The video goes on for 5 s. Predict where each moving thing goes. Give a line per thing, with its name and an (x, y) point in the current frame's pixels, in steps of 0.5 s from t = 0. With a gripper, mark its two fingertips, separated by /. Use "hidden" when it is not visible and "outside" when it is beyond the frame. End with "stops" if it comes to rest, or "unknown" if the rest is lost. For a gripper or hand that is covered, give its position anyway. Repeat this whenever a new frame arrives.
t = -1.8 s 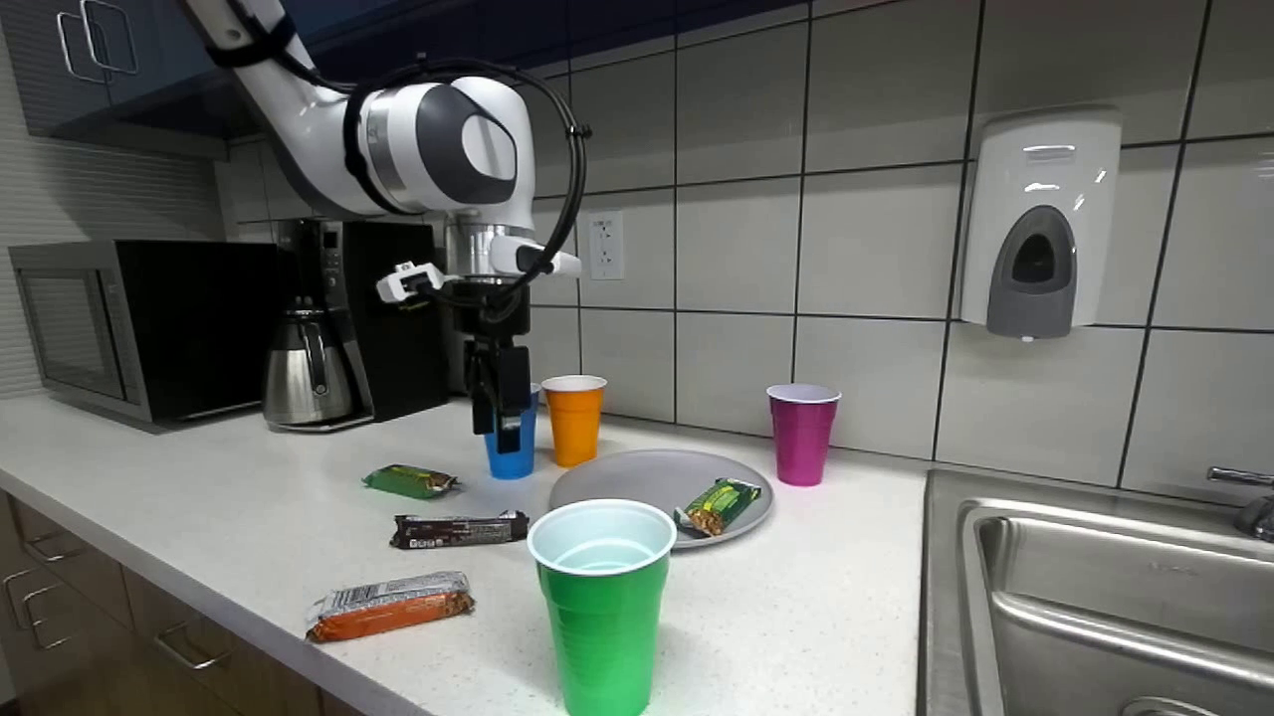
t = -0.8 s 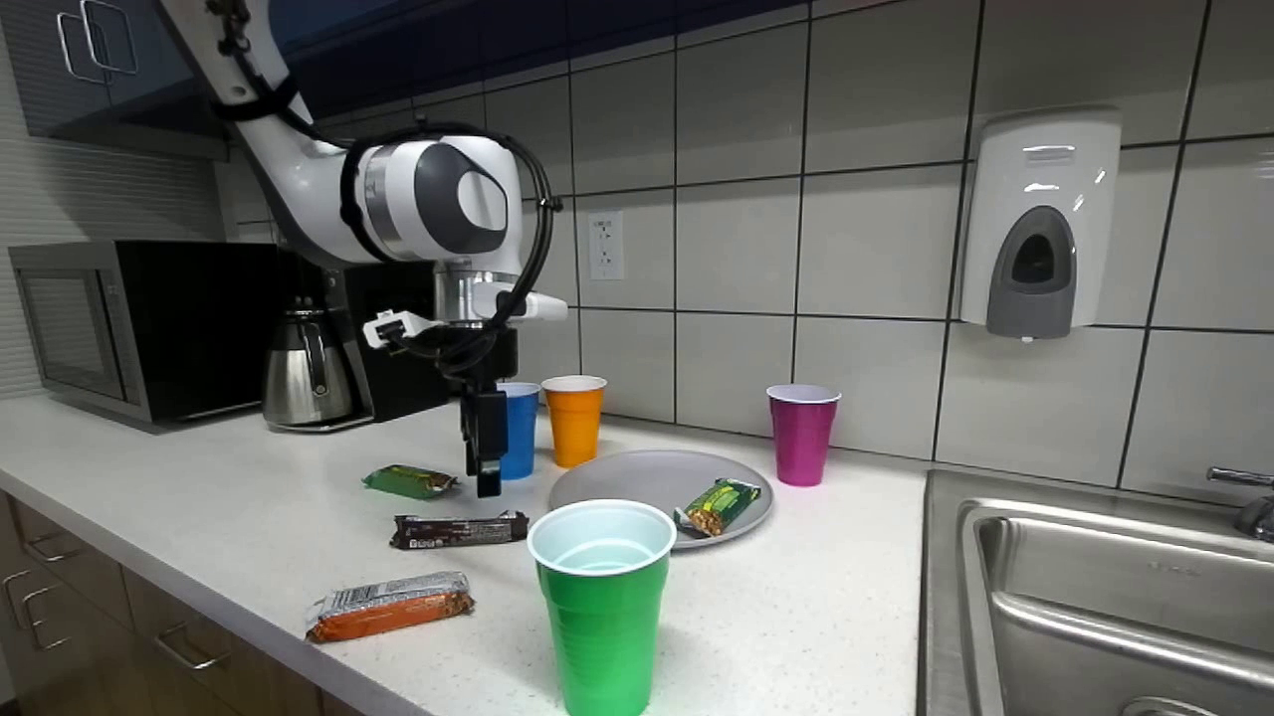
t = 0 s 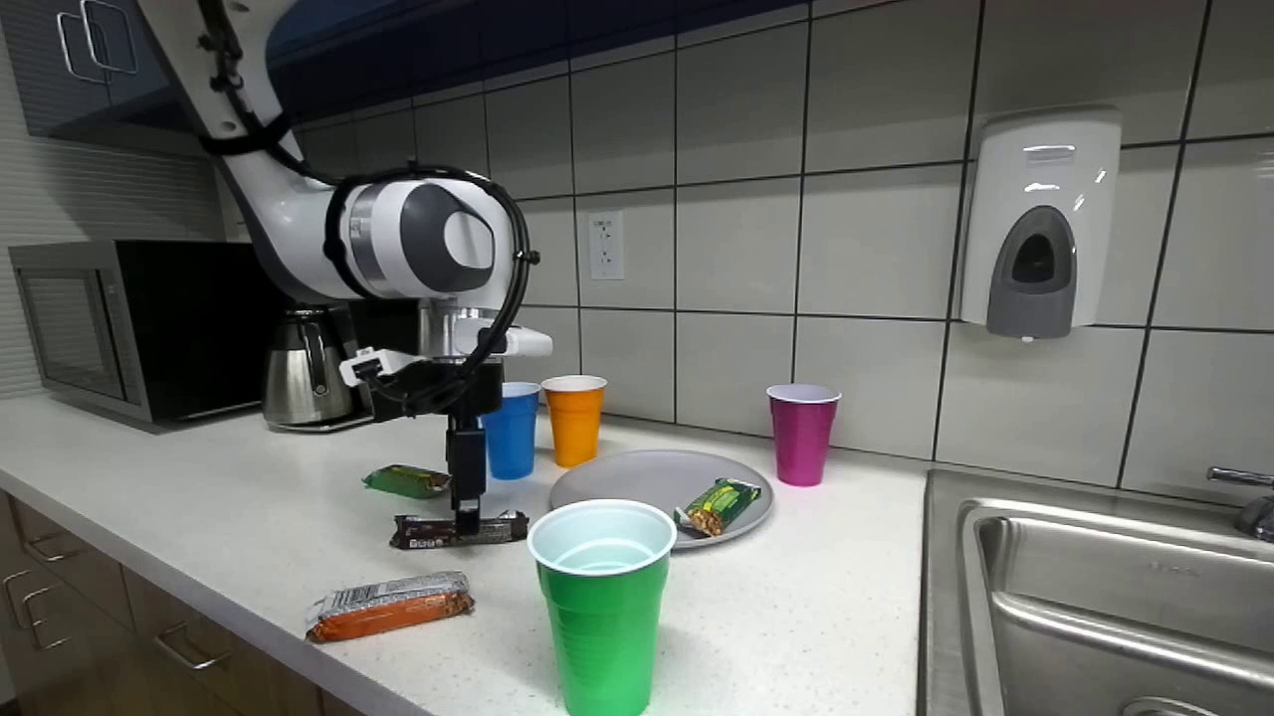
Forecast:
dark brown snack bar: (460, 529) (460, 529) (460, 526) (460, 524) (461, 499) (462, 469) (469, 460) (515, 453) (568, 460) (600, 466) (632, 472)
gripper: (469, 531)/(458, 508) (469, 537)/(461, 509) (469, 540)/(463, 509) (471, 538)/(469, 521) (476, 518)/(475, 510) (478, 478)/(477, 472) (482, 472)/(480, 466) (533, 461)/(528, 456) (584, 475)/(576, 471) (623, 473)/(612, 470) (652, 484)/(639, 482)

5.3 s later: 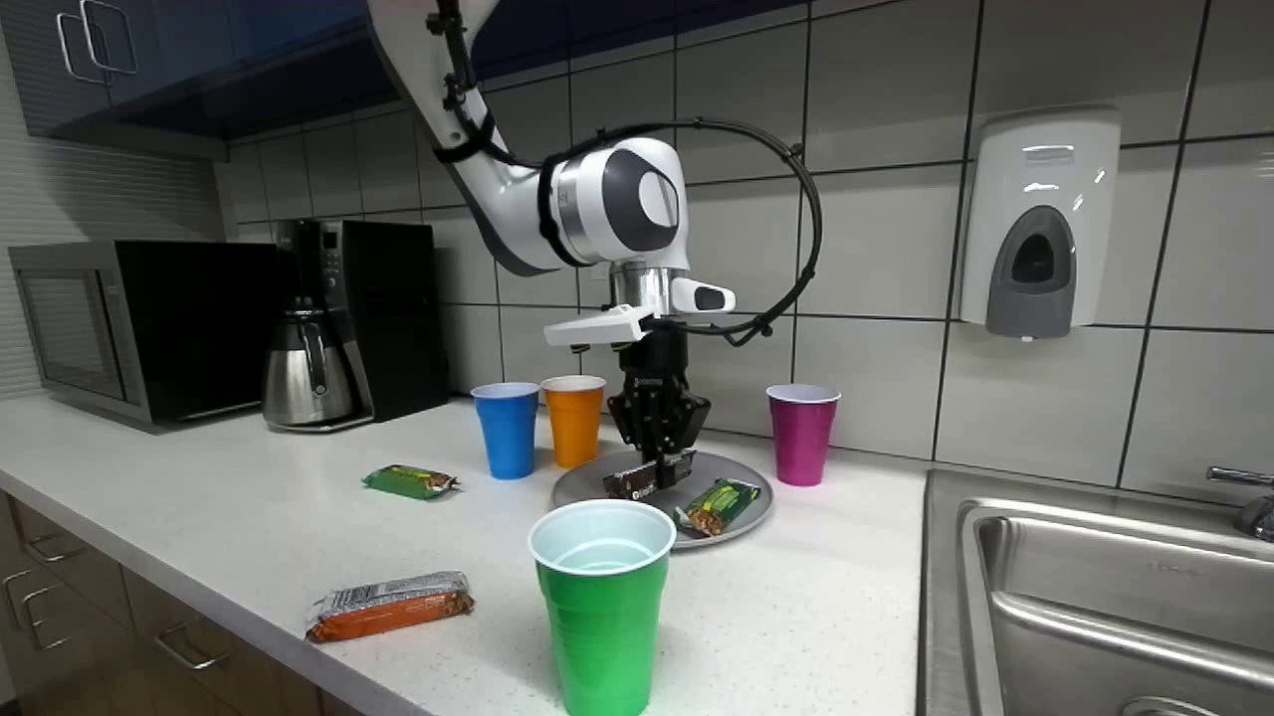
dark brown snack bar: (649, 475) (659, 486) (669, 497) stops
gripper: (666, 488)/(653, 486) (673, 495)/(660, 493) (678, 500)/(656, 497) (697, 484)/(640, 477) (674, 461)/(615, 454) (625, 454)/(576, 445) (564, 464)/(527, 452) (505, 487)/(480, 468) (454, 506)/(442, 478) (394, 532)/(404, 497) (348, 555)/(379, 515)

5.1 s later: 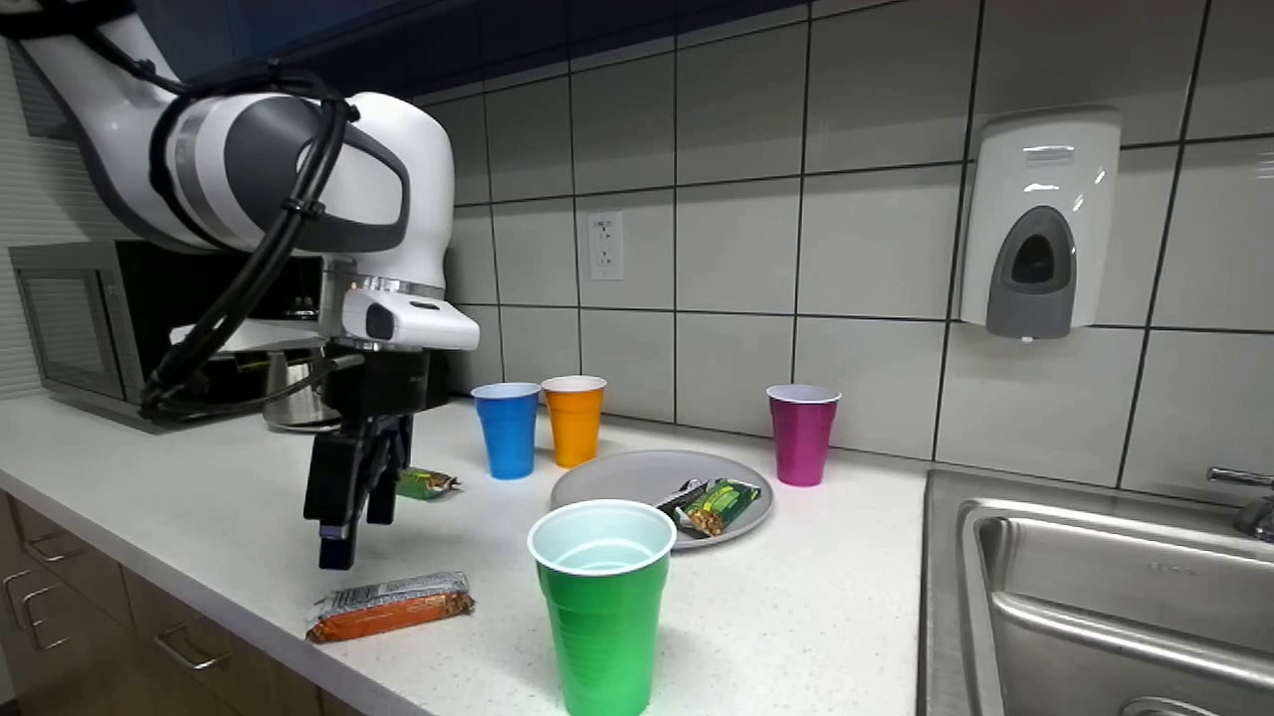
orange and silver snack bar: (390, 607) (390, 607) (390, 607) (390, 607) (390, 607) (390, 607) (390, 607) (392, 604) (394, 601) (392, 593) (396, 575)
gripper: (341, 561)/(375, 521) (353, 568)/(389, 526) (359, 577)/(397, 533) (363, 577)/(400, 533) (367, 572)/(403, 529) (367, 587)/(402, 542) (378, 603)/(412, 555) (385, 613)/(412, 572) (392, 610)/(406, 587) (391, 604)/(404, 582) (392, 585)/(401, 566)

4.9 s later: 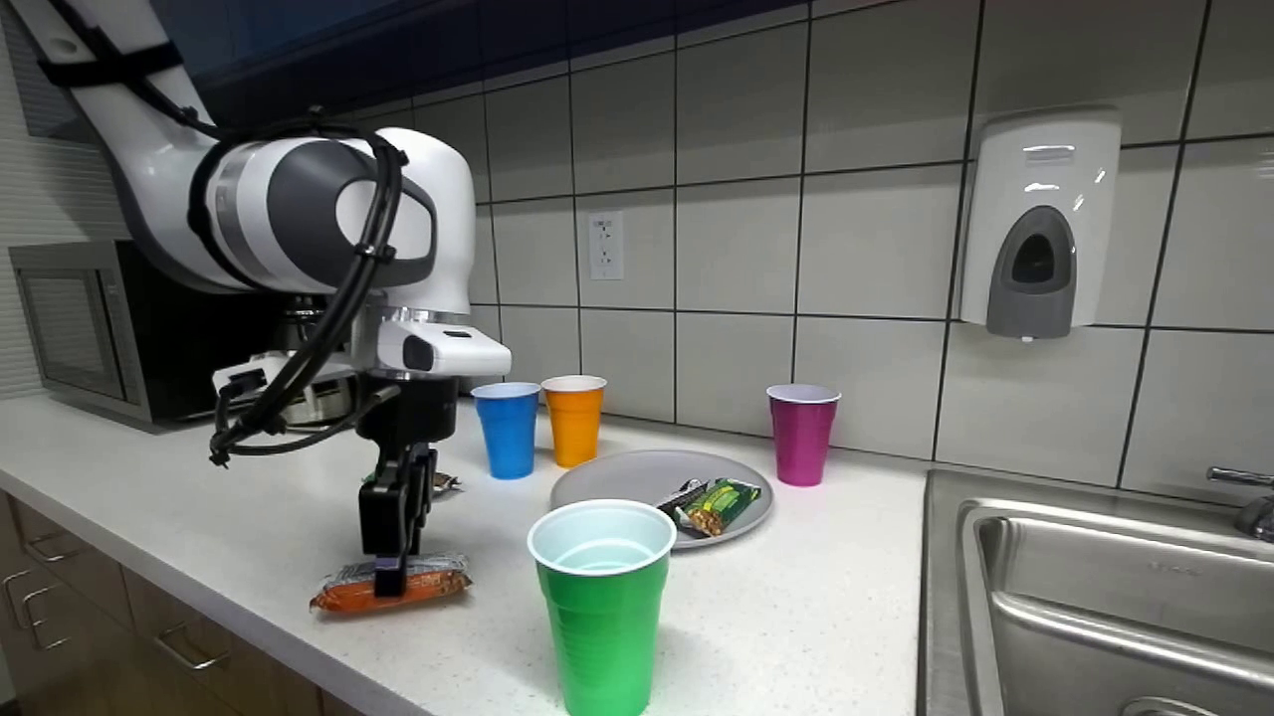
orange and silver snack bar: (390, 583) (412, 554) (434, 525) (502, 504) (556, 487) (587, 480) (601, 486) (609, 493) (618, 502) (624, 498) (632, 499)
gripper: (391, 590)/(401, 570) (406, 561)/(412, 544) (438, 530)/(442, 516) (505, 509)/(504, 499) (568, 493)/(560, 487) (592, 479)/(579, 476) (613, 498)/(594, 495) (621, 490)/(599, 487) (630, 514)/(605, 512) (636, 500)/(611, 499) (641, 505)/(616, 503)

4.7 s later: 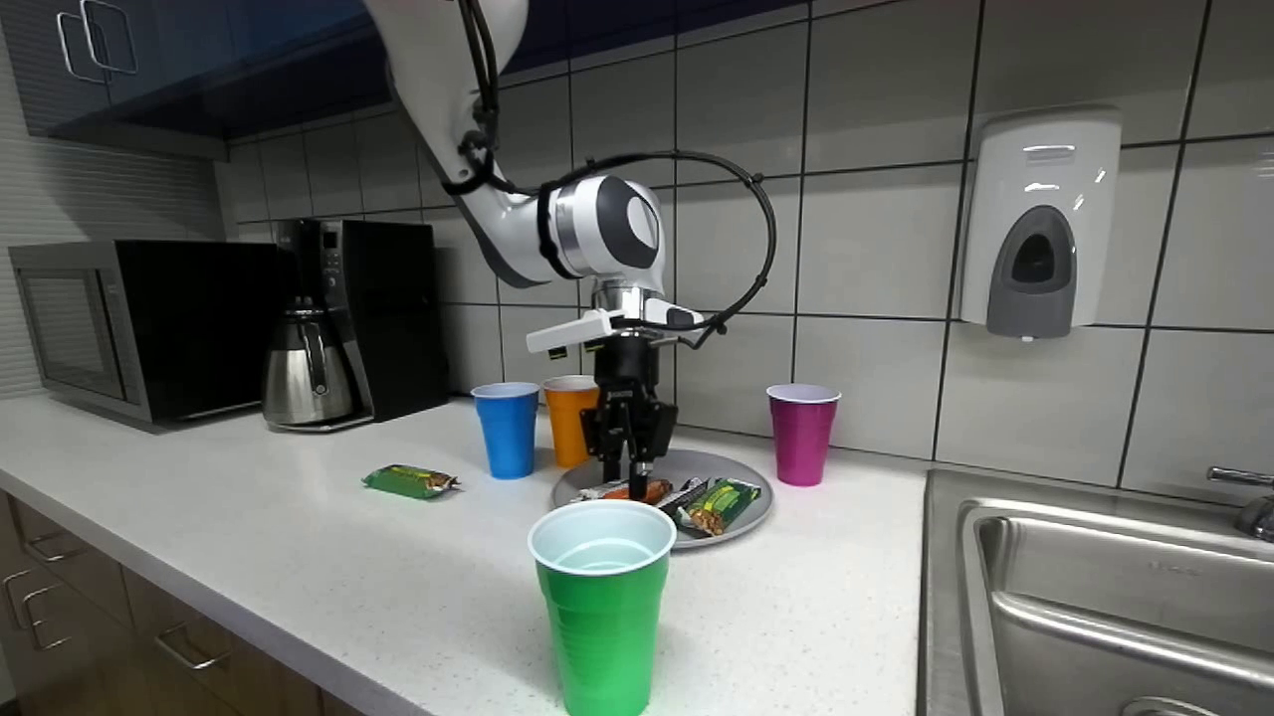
gripper: (638, 499)/(612, 497) (643, 505)/(618, 503) (659, 500)/(610, 496) (661, 493)/(603, 489) (641, 488)/(583, 482) (584, 490)/(532, 481) (488, 459)/(461, 448) (430, 457)/(423, 443) (413, 476)/(420, 457) (393, 482)/(404, 461) (394, 483)/(406, 462)

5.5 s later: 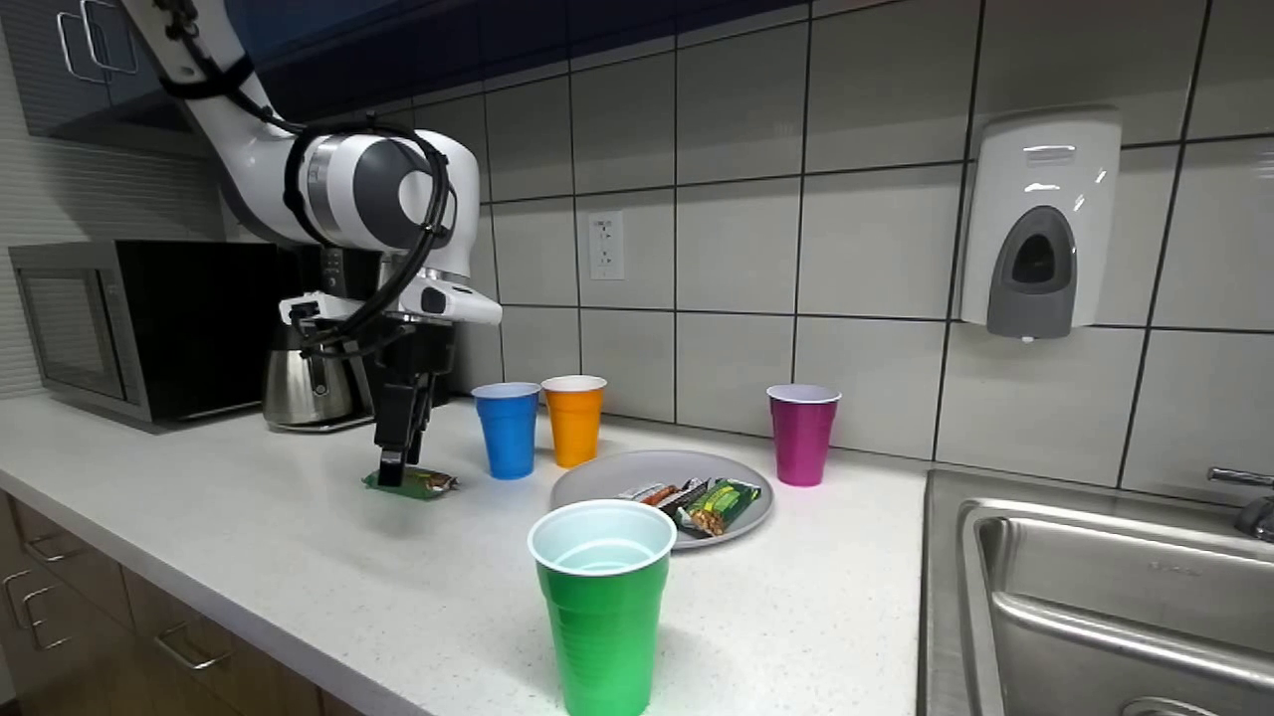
gripper: (394, 483)/(406, 462) (395, 479)/(405, 458) (388, 474)/(399, 451) (382, 468)/(398, 447) (371, 464)/(395, 443) (374, 462)/(403, 443) (384, 470)/(418, 451) (382, 474)/(419, 456) (383, 478)/(422, 459) (384, 484)/(421, 467) (397, 485)/(413, 477)

